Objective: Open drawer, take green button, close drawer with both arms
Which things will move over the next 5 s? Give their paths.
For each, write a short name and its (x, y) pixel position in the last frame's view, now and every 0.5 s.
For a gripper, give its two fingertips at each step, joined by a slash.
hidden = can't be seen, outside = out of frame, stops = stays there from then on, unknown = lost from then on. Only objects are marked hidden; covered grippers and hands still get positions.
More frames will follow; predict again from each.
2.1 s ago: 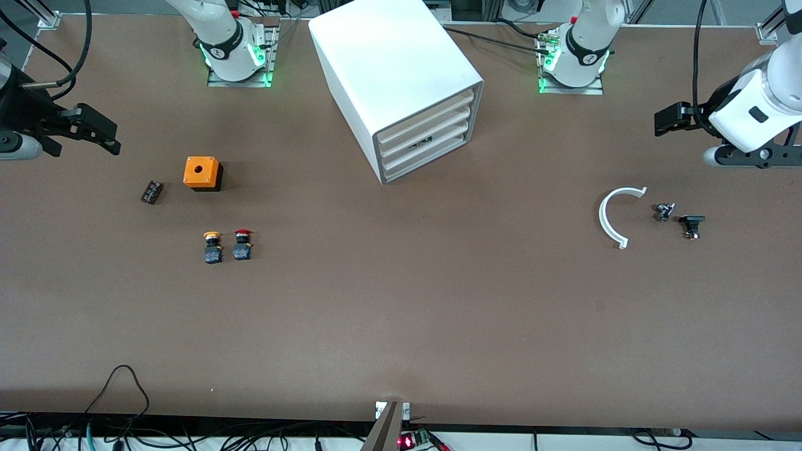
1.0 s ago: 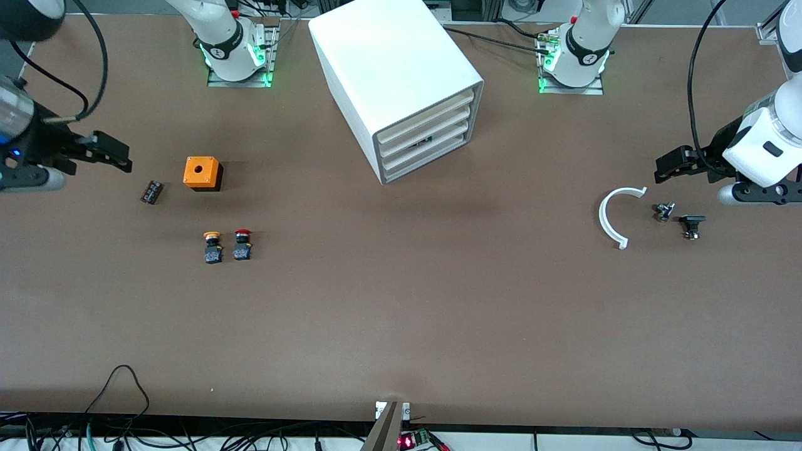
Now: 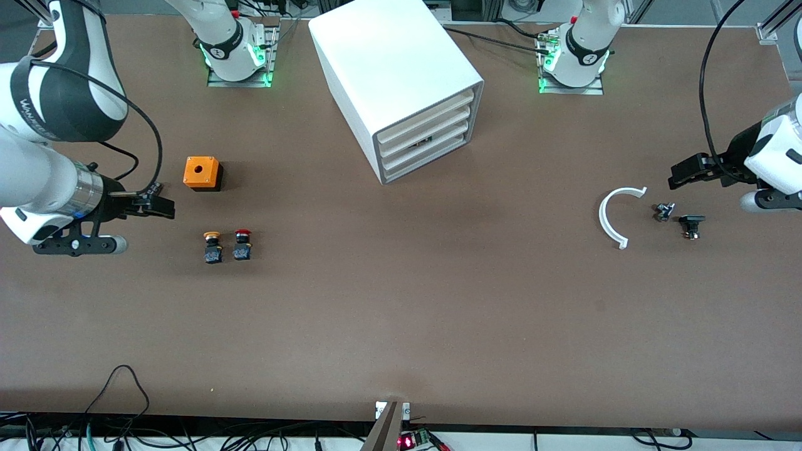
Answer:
white drawer: (412, 123) (412, 123) (412, 123) (412, 123) (412, 123) (412, 123) (412, 123) (412, 123) (412, 123) (413, 123) (427, 146)
green button: (419, 140) (419, 140) (419, 140) (419, 140) (419, 140) (419, 140) (419, 140) (419, 140) (419, 140) (419, 141) (432, 163)
robot's left gripper: (671, 185)/(719, 182) (668, 184)/(716, 183) (667, 184)/(715, 183) (645, 161)/(689, 161) (586, 151)/(616, 162) (540, 164)/(555, 183) (474, 164)/(479, 187) (455, 145)/(458, 161) (444, 136)/(446, 149) (437, 134)/(437, 137) (460, 168)/(461, 170)
robot's right gripper: (127, 214)/(170, 214) (171, 212)/(215, 215) (200, 204)/(245, 210) (223, 206)/(267, 212) (239, 214)/(282, 219) (253, 217)/(294, 221) (264, 217)/(305, 222) (278, 214)/(318, 222) (290, 217)/(329, 229) (309, 212)/(344, 233) (337, 208)/(365, 237)

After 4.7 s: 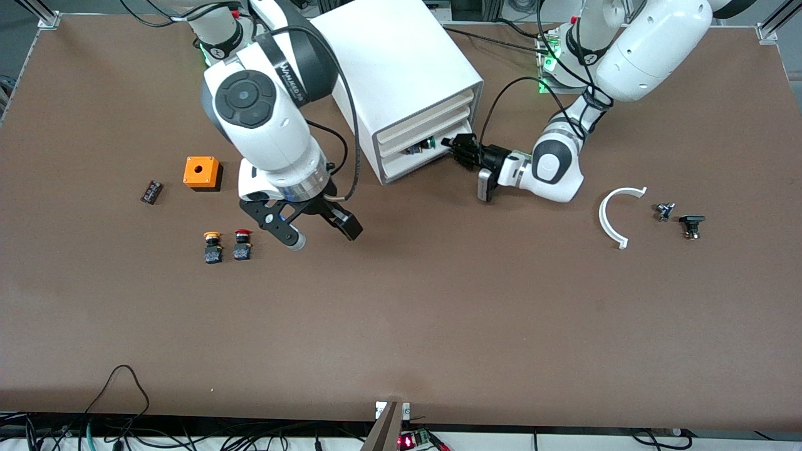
white drawer: (416, 129) (433, 156) (439, 166) stops
green button: (421, 145) (438, 173) (444, 184) (445, 184) (445, 184) (445, 184) (445, 184) hidden hidden hidden hidden
robot's left gripper: (441, 142)/(441, 144) (466, 177)/(466, 179) (467, 177)/(470, 190) (497, 176)/(511, 197) (544, 178)/(567, 196) (604, 156)/(642, 174) (613, 156)/(652, 173) (624, 161)/(666, 176) (624, 171)/(666, 186) (590, 192)/(634, 195) (501, 230)/(536, 222)
robot's right gripper: (319, 211)/(351, 236) (350, 205)/(375, 236) (390, 188)/(413, 218) (421, 176)/(442, 204) (429, 174)/(447, 202) (431, 173)/(446, 198) (437, 177)/(444, 190) (423, 183)/(434, 195) (365, 200)/(382, 206) (291, 232)/(309, 233) (269, 261)/(286, 260)

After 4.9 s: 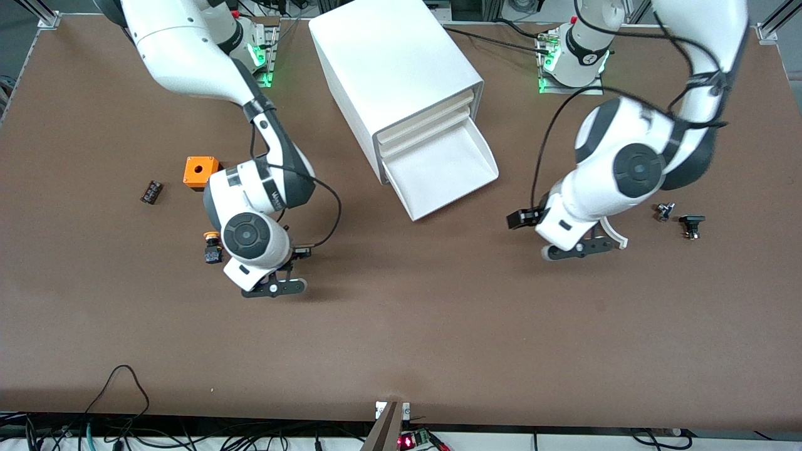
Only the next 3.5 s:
white drawer: (439, 167) (432, 155) (425, 143) (418, 132) (416, 128) stops
robot's left gripper: (512, 225)/(549, 219) (469, 224)/(498, 211) (436, 197)/(465, 185) (421, 176)/(451, 166) (413, 163)/(443, 155) (411, 160)/(441, 153) (431, 184)/(465, 180) (518, 206)/(560, 209)
robot's right gripper: (275, 258)/(292, 256) (262, 256)/(277, 255) (263, 251)/(281, 250) (229, 259)/(266, 260) (181, 257)/(221, 256) (136, 228)/(182, 225) (110, 200)/(156, 199) (100, 179)/(147, 179)

